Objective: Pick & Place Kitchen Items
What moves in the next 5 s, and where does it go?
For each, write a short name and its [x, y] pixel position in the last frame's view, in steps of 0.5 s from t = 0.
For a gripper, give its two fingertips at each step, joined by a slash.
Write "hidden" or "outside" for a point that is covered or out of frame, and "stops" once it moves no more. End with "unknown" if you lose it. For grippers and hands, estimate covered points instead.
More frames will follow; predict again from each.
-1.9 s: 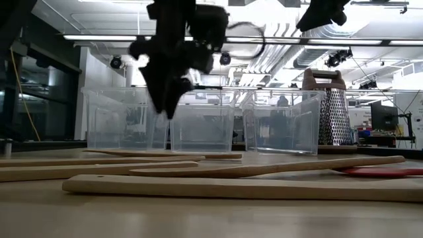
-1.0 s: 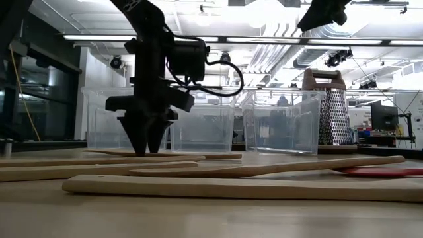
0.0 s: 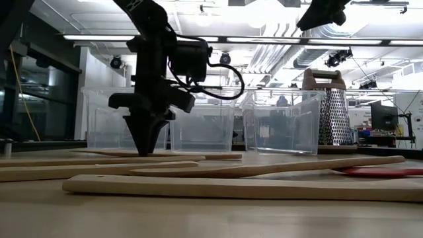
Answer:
wooden spatula with rounded blade: [156, 155] [146, 153] [145, 112] [135, 79] [136, 68] [138, 57] [138, 53] [135, 60] [135, 68] [133, 87] [143, 130]
robot's left gripper: [145, 146]/[142, 146] [138, 140]/[135, 139] [141, 100]/[140, 99] [133, 67]/[132, 65] [132, 51]/[131, 49] [138, 30]/[138, 30] [136, 42]/[139, 42] [138, 48]/[141, 49] [135, 57]/[138, 58] [129, 71]/[131, 71] [128, 75]/[129, 75]

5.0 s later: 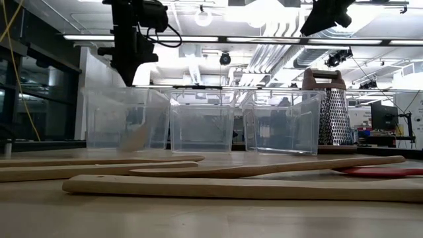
wooden spoon: [98, 161] [98, 161] [98, 161] [98, 161] [98, 161] [98, 161] [98, 161] [98, 161] [95, 161] [96, 152] [102, 116]
robot's left gripper: [128, 75]/[129, 75] [132, 60]/[132, 60] [130, 47]/[136, 42] [107, 36]/[107, 27] [80, 64]/[77, 54] [74, 103]/[67, 97] [92, 136]/[87, 135] [71, 162]/[66, 167] [65, 165]/[64, 166] [79, 145]/[79, 145] [122, 83]/[124, 80]
robot's right gripper: [301, 32]/[305, 35] [302, 32]/[305, 35] [302, 32]/[305, 35] [303, 33]/[305, 36] [308, 37]/[310, 40] [318, 33]/[320, 35] [330, 32]/[335, 37] [330, 27]/[334, 34] stops

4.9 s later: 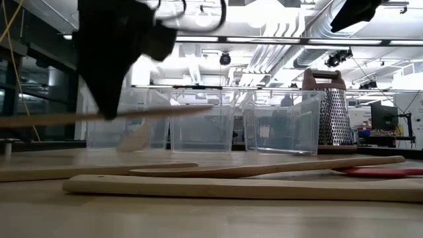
wooden spoon: [102, 116] hidden hidden hidden hidden [196, 11] [153, 53] [136, 90] [134, 101] [131, 112] [126, 126]
robot's left gripper: [110, 100]/[112, 99] outside outside outside outside outside [149, 40]/[152, 40] [139, 78]/[142, 78] [140, 88]/[143, 88] [136, 91]/[141, 91] [139, 83]/[145, 83]
robot's right gripper: [332, 26]/[332, 31] [329, 22]/[329, 28] [326, 18]/[325, 24] [326, 14]/[324, 22] [327, 14]/[325, 22] [327, 15]/[325, 22] [322, 27]/[324, 33] [316, 38]/[321, 42] stops

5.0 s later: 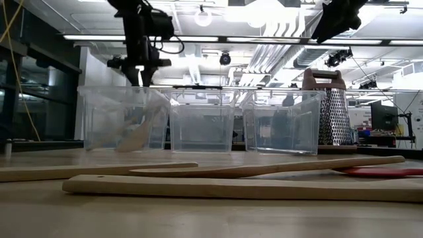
robot's left gripper: [139, 83]/[145, 83] [152, 53]/[158, 52] [144, 27]/[150, 23] [113, 15]/[115, 7] [87, 44]/[85, 14] [19, 95]/outside outside outside outside outside outside
robot's right gripper: [313, 39]/[318, 43] [321, 37]/[324, 42] [346, 22]/[345, 30] [361, 9]/[358, 20] [359, 13]/[357, 23] [359, 13]/[358, 23] [359, 13]/[358, 23] [360, 14]/[359, 24] [362, 14]/[360, 25] stops

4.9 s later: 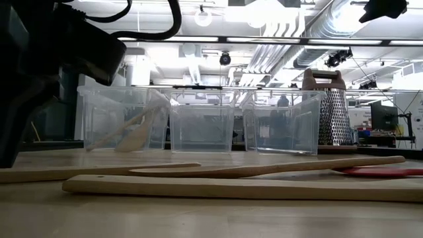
long flat wooden spatula: [88, 171] [89, 128] [102, 63] [179, 37] [217, 31] [221, 31] [224, 31] [225, 32] [226, 34] [223, 45] [210, 73]
robot's left gripper: outside outside [125, 40]/[129, 30] [217, 9]/[222, 2] [231, 2]/outside [231, 6]/[233, 1] [232, 3]/outside [231, 3]/outside [229, 7]/outside [185, 4]/outside [149, 5]/[157, 0]
robot's right gripper: [363, 12]/[359, 22] [363, 12]/[359, 22] outside/[352, 5] outside outside/[273, 2] outside/[239, 3] outside/[224, 4] outside outside/[227, 2] [228, 12]/[229, 16] [211, 52]/[213, 57]

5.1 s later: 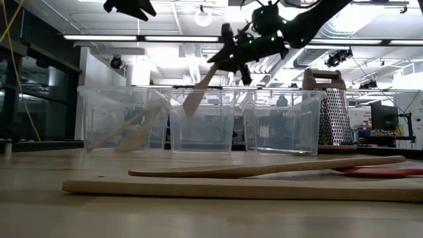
long flat wooden spatula: [207, 79] [205, 85] [206, 90] [212, 104] [215, 114] stops
robot's left gripper: [148, 8]/[155, 3] [143, 13]/[150, 9] [143, 13]/[150, 9] [144, 13]/[151, 8] [144, 13]/[151, 8] [148, 12]/[154, 5] [169, 23]/[174, 12] [206, 30]/[212, 16] [240, 44]/[248, 27] [220, 40]/[230, 27] [188, 6]/outside
robot's right gripper: [210, 59]/[212, 63] [208, 64]/[211, 69] [206, 64]/[209, 70] [211, 48]/[215, 60] [234, 21]/[237, 34] [276, 22]/[275, 35] [331, 33]/[319, 47] [351, 27]/[337, 40] [376, 24]/[362, 37] [395, 42]/[370, 58] [387, 110]/[354, 114]

